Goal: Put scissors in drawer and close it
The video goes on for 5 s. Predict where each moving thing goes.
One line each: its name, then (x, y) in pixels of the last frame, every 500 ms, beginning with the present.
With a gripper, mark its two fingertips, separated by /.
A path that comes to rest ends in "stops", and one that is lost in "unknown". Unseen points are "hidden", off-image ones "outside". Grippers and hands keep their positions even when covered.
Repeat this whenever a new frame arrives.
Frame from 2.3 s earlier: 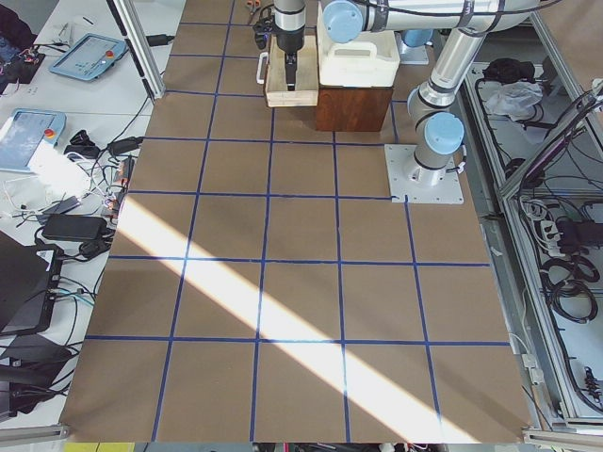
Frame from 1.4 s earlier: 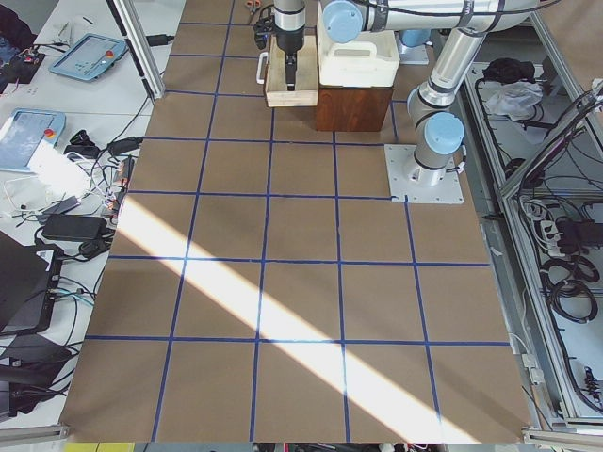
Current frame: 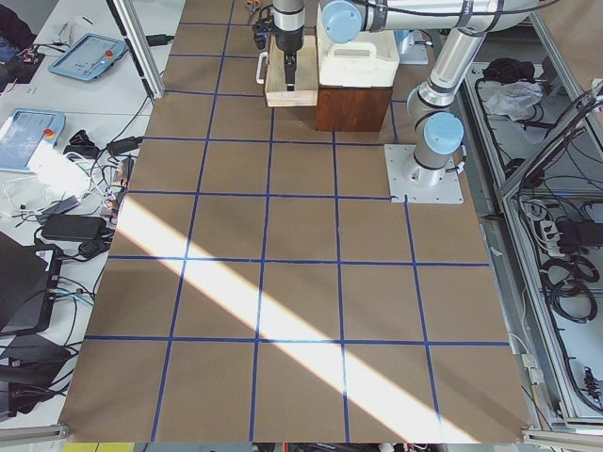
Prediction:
orange-handled scissors: (252, 9) (252, 9) (252, 9) (252, 9) (252, 8) (252, 7) (250, 2) (250, 1) (250, 0) (253, 5) (265, 24)

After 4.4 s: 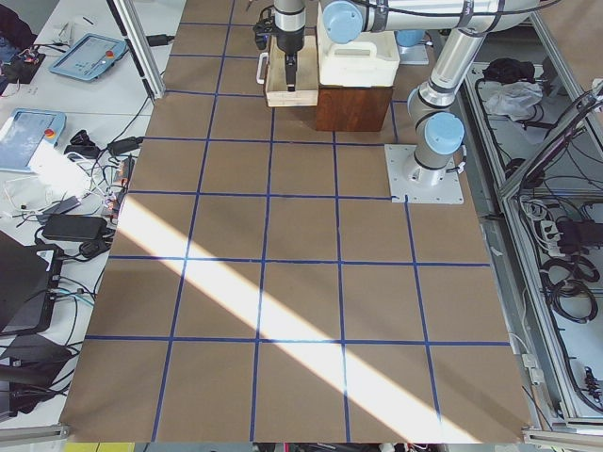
orange-handled scissors: (250, 0) (262, 20) (274, 39) (283, 53) (286, 60) (288, 65) (289, 68) (289, 70) stops
left gripper: outside outside (278, 48)/(282, 49) (281, 53)/(285, 54) (284, 60)/(288, 61) (286, 65)/(290, 66) (287, 68)/(291, 69) (287, 70)/(291, 71) (287, 72)/(293, 73) (286, 73)/(295, 74) (279, 69)/(301, 72)

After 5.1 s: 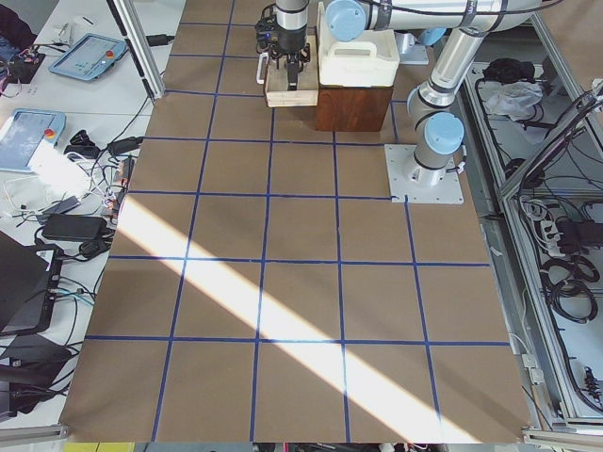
wooden drawer with white handle: (291, 72) (291, 72) (291, 72) (291, 72) (291, 72) (291, 72) (291, 72) (291, 72) (293, 72) (297, 72) (304, 71)
right gripper: (292, 89)/(292, 86) (282, 93)/(282, 90) (273, 97)/(273, 93) (261, 97)/(261, 93) (247, 94)/(247, 90) (245, 93)/(245, 89) (250, 95)/(250, 91) (257, 97)/(257, 93) (263, 97)/(263, 94) (267, 96)/(267, 93) (274, 94)/(274, 90)

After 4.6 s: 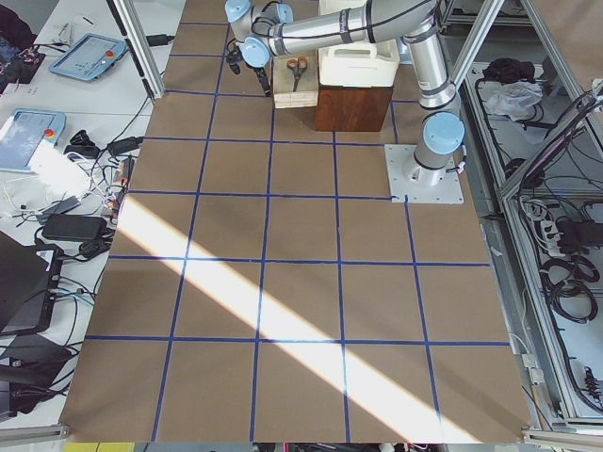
orange-handled scissors: (297, 71) (304, 71) (312, 71) hidden hidden hidden hidden hidden hidden hidden hidden
wooden drawer with white handle: (298, 72) (307, 71) (315, 71) (323, 70) (330, 70) (336, 70) stops
right gripper: (269, 96)/(269, 92) (277, 93)/(277, 90) (285, 91)/(285, 87) (292, 89)/(292, 85) (298, 88)/(298, 84) (304, 86)/(304, 82) (300, 84)/(300, 80) (287, 80)/(287, 76) (275, 76)/(275, 72) (257, 74)/(257, 70) (248, 73)/(248, 69)

